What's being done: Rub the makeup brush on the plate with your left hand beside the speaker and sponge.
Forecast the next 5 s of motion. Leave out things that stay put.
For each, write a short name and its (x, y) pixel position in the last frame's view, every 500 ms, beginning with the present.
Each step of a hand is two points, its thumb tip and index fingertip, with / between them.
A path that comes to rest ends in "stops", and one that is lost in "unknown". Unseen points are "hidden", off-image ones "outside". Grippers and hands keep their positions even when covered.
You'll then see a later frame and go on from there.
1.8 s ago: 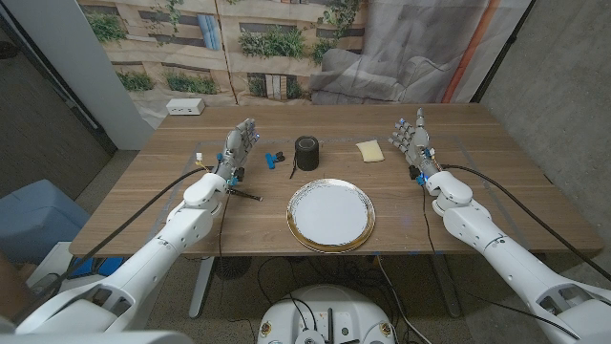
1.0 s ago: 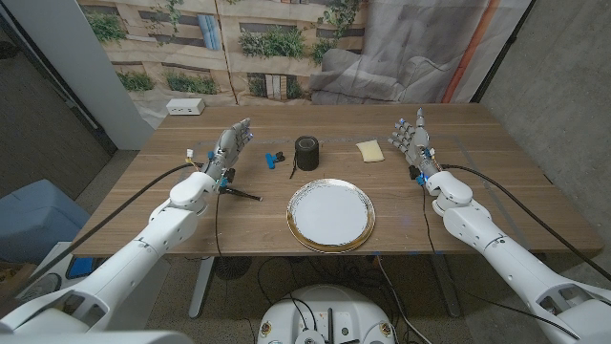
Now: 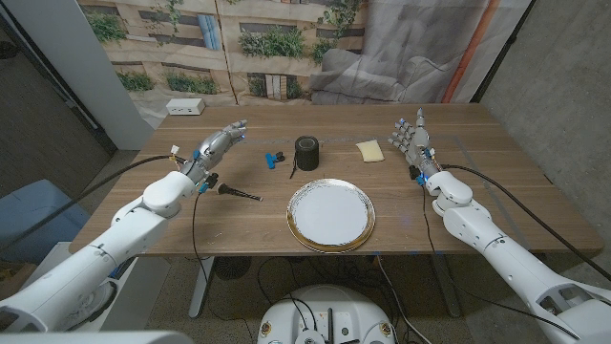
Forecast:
left robot hand: (241, 131)/(246, 121) (244, 139)/(247, 126) (247, 149)/(249, 131) (246, 164)/(252, 142) (245, 179)/(255, 153) (244, 188)/(256, 162) (243, 195)/(256, 168) (242, 202)/(256, 175) (244, 203)/(258, 178) (246, 203)/(258, 181) (247, 203)/(258, 183)

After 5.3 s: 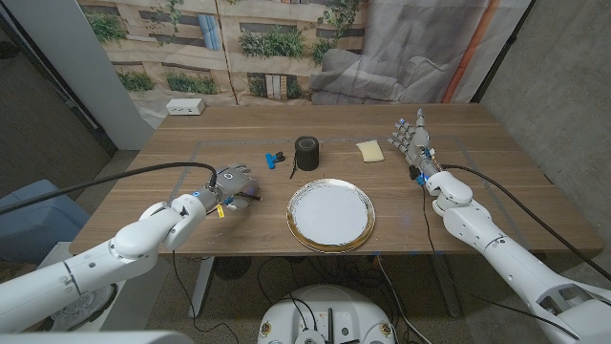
left robot hand: (247, 203)/(257, 184) (246, 202)/(256, 188) (244, 202)/(255, 190) (244, 202)/(254, 192) (243, 202)/(252, 193) stops

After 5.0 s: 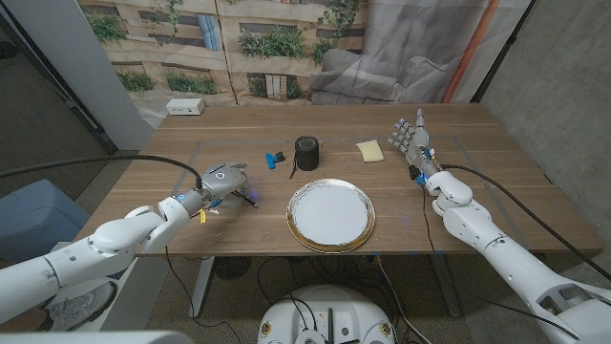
black makeup brush: (238, 194) (239, 186) (246, 180) (252, 174) (264, 176) (277, 178) (290, 180) (302, 183) (313, 188) (320, 192) (324, 194)
left robot hand: (240, 199)/(249, 195) (244, 192)/(252, 186) (251, 186)/(259, 180) (258, 180)/(265, 174) (270, 179)/(276, 173) (282, 178)/(286, 172) (296, 178)/(299, 173) (308, 180)/(311, 174) (316, 184)/(320, 178) (322, 188)/(326, 181) (326, 190)/(329, 184)

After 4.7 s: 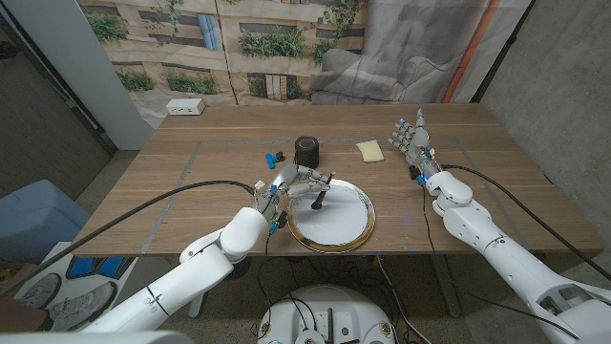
black makeup brush: (323, 193) (325, 195) (324, 196) (320, 195) (315, 192) (310, 188) (313, 190) (316, 193) (319, 195) (322, 201) (323, 202)
left robot hand: (325, 189)/(327, 183) (327, 191)/(330, 184) (326, 192)/(330, 186) (322, 191)/(326, 184) (317, 188)/(321, 181) (312, 184)/(317, 178) (315, 187)/(320, 181) (318, 190)/(323, 184) (321, 193)/(327, 187) (324, 199)/(329, 193) (325, 200)/(331, 195)

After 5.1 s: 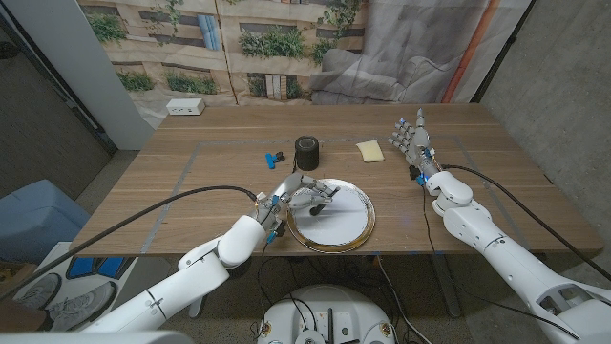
black makeup brush: (324, 203) (327, 206) (330, 210) (328, 208) (325, 205) (323, 203) (322, 200) (320, 197) (318, 194) stops
left robot hand: (326, 201)/(331, 195) (329, 204)/(336, 199) (332, 207)/(338, 201) (330, 205)/(336, 199) (327, 202)/(334, 197) (325, 200)/(332, 194) (323, 197)/(330, 191) (322, 194)/(328, 189) (320, 190)/(326, 184) stops

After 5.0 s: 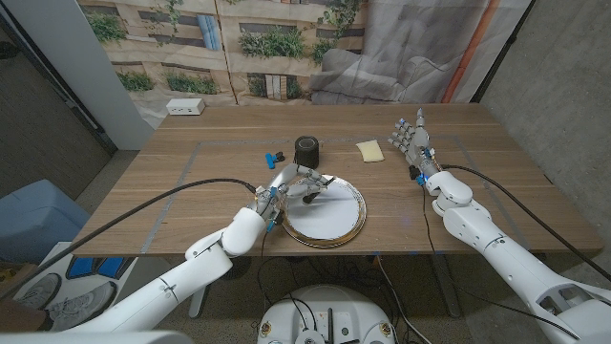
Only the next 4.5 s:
black makeup brush: (318, 191) (321, 197) (323, 201) (326, 204) (328, 208) (329, 208) (327, 205) (321, 200) (310, 193) (300, 188)
left robot hand: (320, 188)/(326, 183) (322, 194)/(329, 188) (325, 198)/(332, 193) (328, 202)/(335, 196) (330, 205)/(338, 199) (331, 205)/(339, 200) (330, 202)/(337, 197) (323, 197)/(331, 191) (313, 190)/(320, 184) (303, 185)/(309, 180)

